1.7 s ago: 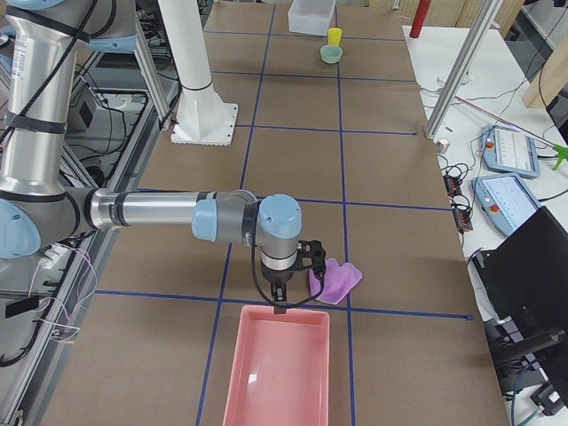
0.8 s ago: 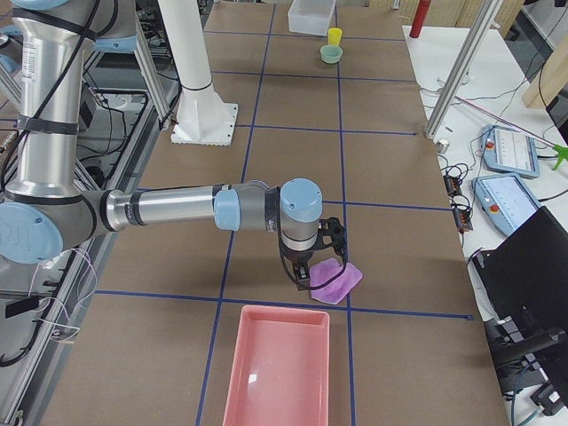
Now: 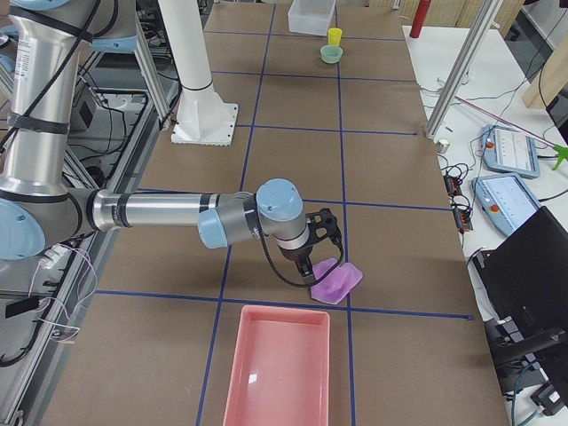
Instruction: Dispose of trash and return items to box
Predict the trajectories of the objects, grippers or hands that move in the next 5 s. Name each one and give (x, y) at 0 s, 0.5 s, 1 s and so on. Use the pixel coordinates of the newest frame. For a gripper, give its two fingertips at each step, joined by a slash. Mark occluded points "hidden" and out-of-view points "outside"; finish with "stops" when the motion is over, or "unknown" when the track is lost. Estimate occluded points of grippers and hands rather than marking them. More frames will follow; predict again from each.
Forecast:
yellow cup: (335, 37) (335, 37) (335, 37) (335, 37) (336, 35) (339, 29) (331, 16) (319, 2) (318, 6) (316, 10) (315, 15)
robot's left gripper: outside (342, 2)/(334, 9) (345, 17)/(339, 24) (342, 32)/(336, 38) (338, 37)/(337, 38) (342, 22)/(342, 22) outside outside (320, 4)/(320, 4) (319, 9)/(318, 10) (318, 14)/(317, 14)
robot's right gripper: (302, 249)/(313, 278) (321, 227)/(326, 254) (321, 223)/(325, 248) stops

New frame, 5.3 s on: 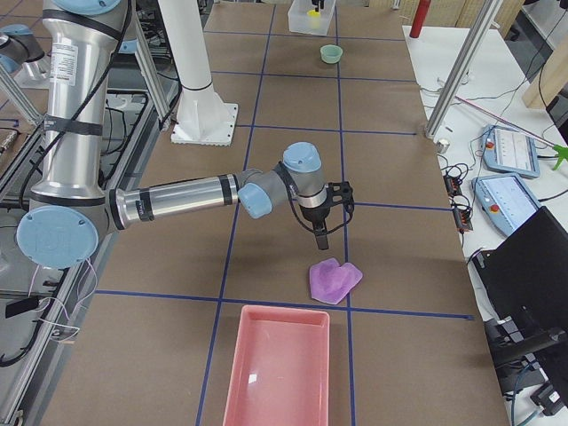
light green bowl: (331, 54) (331, 54) (331, 54) (331, 54) (331, 54) (331, 54) (331, 54) (331, 54) (333, 49) (335, 43) hidden
robot's left gripper: (319, 13)/(315, 15) (328, 7)/(323, 10) (336, 16)/(335, 21) (334, 45)/(334, 51) (333, 56)/(333, 57) (332, 55)/(332, 56) (336, 42)/(334, 46) (336, 46)/(334, 50) (334, 50)/(332, 53) (334, 48)/(334, 48) (341, 19)/(341, 19)

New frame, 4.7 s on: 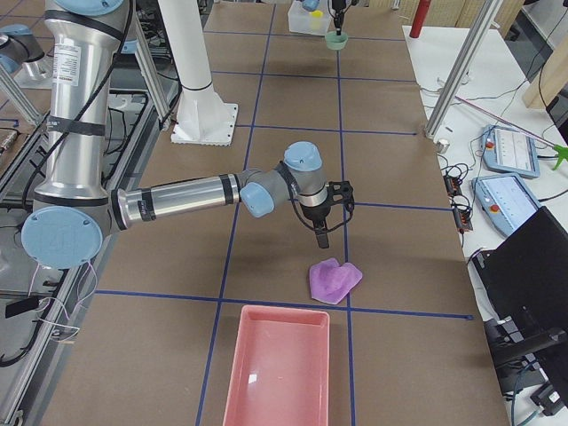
light green bowl: (336, 40) hidden hidden hidden hidden hidden (316, 1) (317, 4) (318, 8) stops
robot's left gripper: (337, 37)/(337, 37) (341, 3)/(341, 3) outside outside outside outside outside (320, 1)/(319, 1) outside/(322, 0) outside outside

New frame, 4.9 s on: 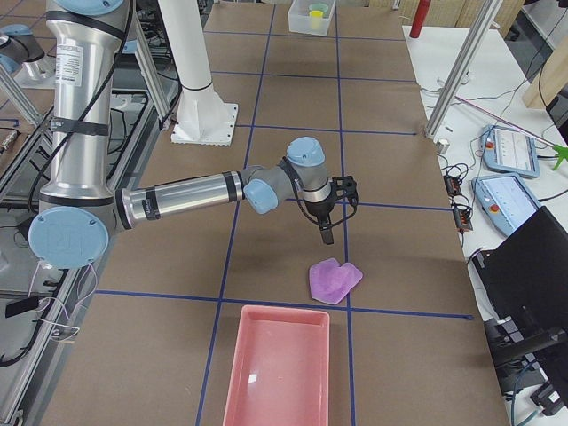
purple cloth: (334, 280) (334, 280) (334, 280) (334, 280) (334, 280) (334, 280) (338, 276) (342, 270) (334, 275) (317, 296) (284, 345)
robot's right gripper: (326, 220)/(330, 243) (327, 215)/(332, 239) (330, 207)/(331, 230) (333, 239)/(336, 262) (337, 257)/(340, 276) (341, 265)/(342, 273) (345, 265)/(345, 265) (353, 257)/(353, 258) (354, 262)/(354, 262) (324, 280)/(324, 281) (274, 336)/(274, 337)

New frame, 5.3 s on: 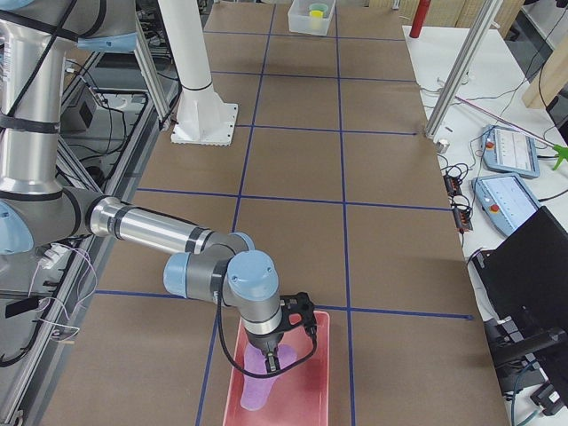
purple cloth: (264, 375) (266, 378) (269, 382) stops
robot's right gripper: (275, 365)/(276, 366) (272, 379)/(272, 380) (276, 355)/(279, 368) (301, 293)/(305, 328) (301, 278)/(303, 310) (280, 291)/(284, 322) (275, 288)/(280, 320) (280, 288)/(283, 320) (290, 258)/(291, 288) (293, 245)/(294, 275) (294, 243)/(295, 273)

